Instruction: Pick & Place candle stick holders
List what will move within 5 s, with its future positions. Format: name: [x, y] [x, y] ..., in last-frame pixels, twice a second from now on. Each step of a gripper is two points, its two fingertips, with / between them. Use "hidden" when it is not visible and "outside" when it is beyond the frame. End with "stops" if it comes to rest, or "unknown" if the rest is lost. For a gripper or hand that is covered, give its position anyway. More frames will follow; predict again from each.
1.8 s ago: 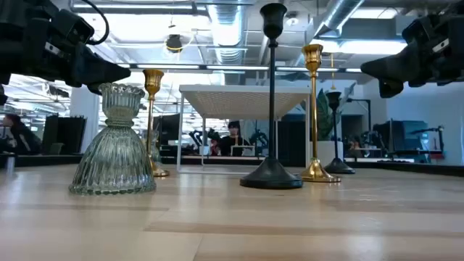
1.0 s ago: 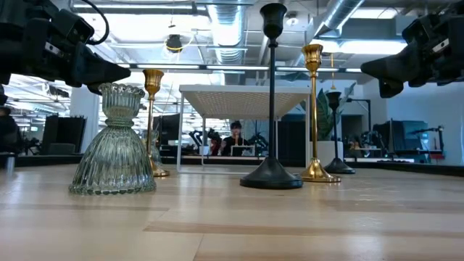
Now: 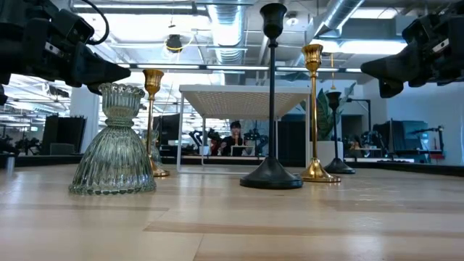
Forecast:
robot's left gripper: [130, 78]/[130, 77] [130, 78]/[130, 77] [130, 78]/[130, 77] [130, 78]/[130, 77] [131, 74]/[131, 73] [132, 70]/[132, 69] [135, 51]/[135, 50] [142, 33]/[142, 33] [163, 30]/[163, 30] [164, 21]/[164, 20] [164, 21]/[164, 20]
robot's right gripper: [362, 68]/[362, 68] [362, 68]/[362, 68] [362, 68]/[362, 68] [362, 68]/[362, 68] [360, 61]/[360, 61] [360, 60]/[360, 60] [359, 60]/[359, 60] [362, 35]/[362, 35] [367, 55]/[367, 55] [353, 61]/[353, 61] [349, 79]/[349, 79]

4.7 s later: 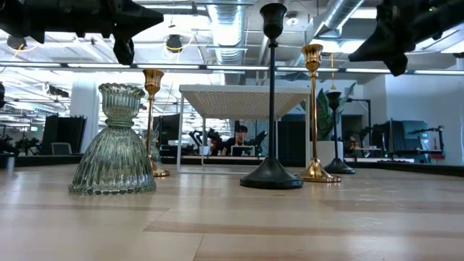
short black candlestick holder: [337, 133] [337, 133] [337, 133] [337, 133] [337, 133] [337, 133] [338, 127] [330, 96] [307, 43] [277, 53] [261, 70]
robot's right gripper: [348, 60]/[348, 60] [348, 87]/[348, 87] [352, 93]/[352, 93] [351, 112]/[353, 113] [330, 128]/[341, 129] [322, 135]/[333, 136] [327, 135]/[327, 135] [322, 89]/[323, 89] [301, 31]/[301, 31] [264, 41]/[264, 41] [254, 71]/[254, 71]

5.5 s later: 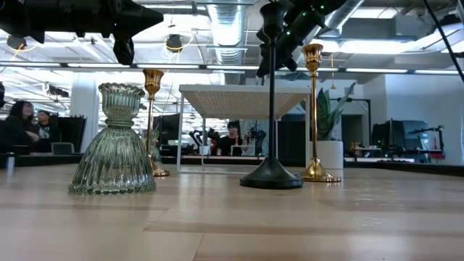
short black candlestick holder: [263, 77] [265, 79] [260, 79] [255, 79] [254, 79] [258, 80] stops
robot's right gripper: [257, 76]/[257, 76] [258, 78]/[258, 78] [255, 76]/[255, 76] [249, 83]/[249, 83] [250, 84]/[250, 84] [253, 86]/[253, 86] [252, 87]/[256, 89] [250, 83]/[258, 86] [260, 64]/[268, 68] [288, 29]/[293, 36] [321, 6]/[322, 14]

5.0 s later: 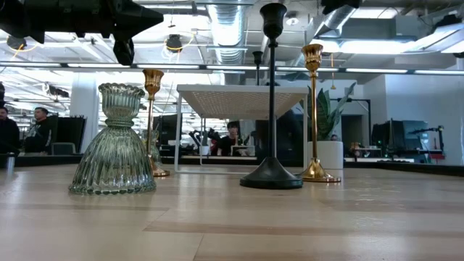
robot's right gripper: [321, 6]/[322, 14] outside outside outside [316, 13]/[316, 13] [317, 17]/[317, 17] [329, 16]/[329, 16] [350, 35]/[350, 35] [370, 73]/[370, 73] [367, 95]/[367, 95] [341, 109]/[343, 113]

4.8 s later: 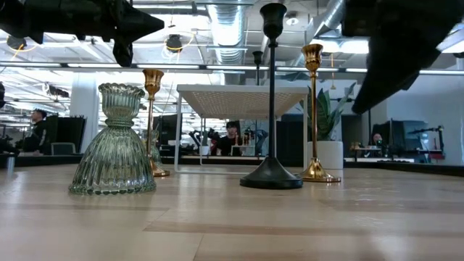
gold candlestick holder: [315, 114] [315, 114] [315, 114] [319, 113] [325, 88] [332, 24] [295, 22] [264, 39] [260, 57] [263, 61] [265, 63]
robot's right gripper: [354, 112]/[354, 113] [325, 106]/[332, 114] [299, 104]/[311, 112] [303, 107]/[307, 110] [325, 90]/[325, 91] [331, 6]/[331, 6] [281, 8]/[281, 8] [261, 42]/[261, 42] [254, 55]/[254, 55] [256, 58]/[256, 58] [260, 61]/[260, 61]

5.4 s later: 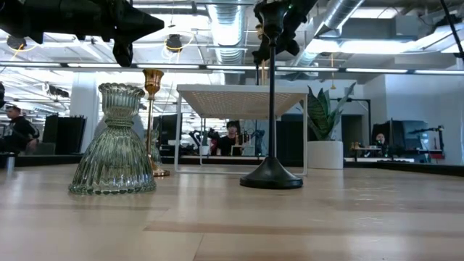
robot's right gripper: [256, 64]/[256, 64] [253, 66]/[253, 66] [255, 67]/[256, 68] [258, 70]/[262, 73] [257, 65]/[261, 70] [257, 44]/[261, 50] [286, 38]/[287, 41] [282, 25]/[283, 28] [267, 44]/[270, 49] [255, 51]/[262, 59] [253, 48]/[257, 53]

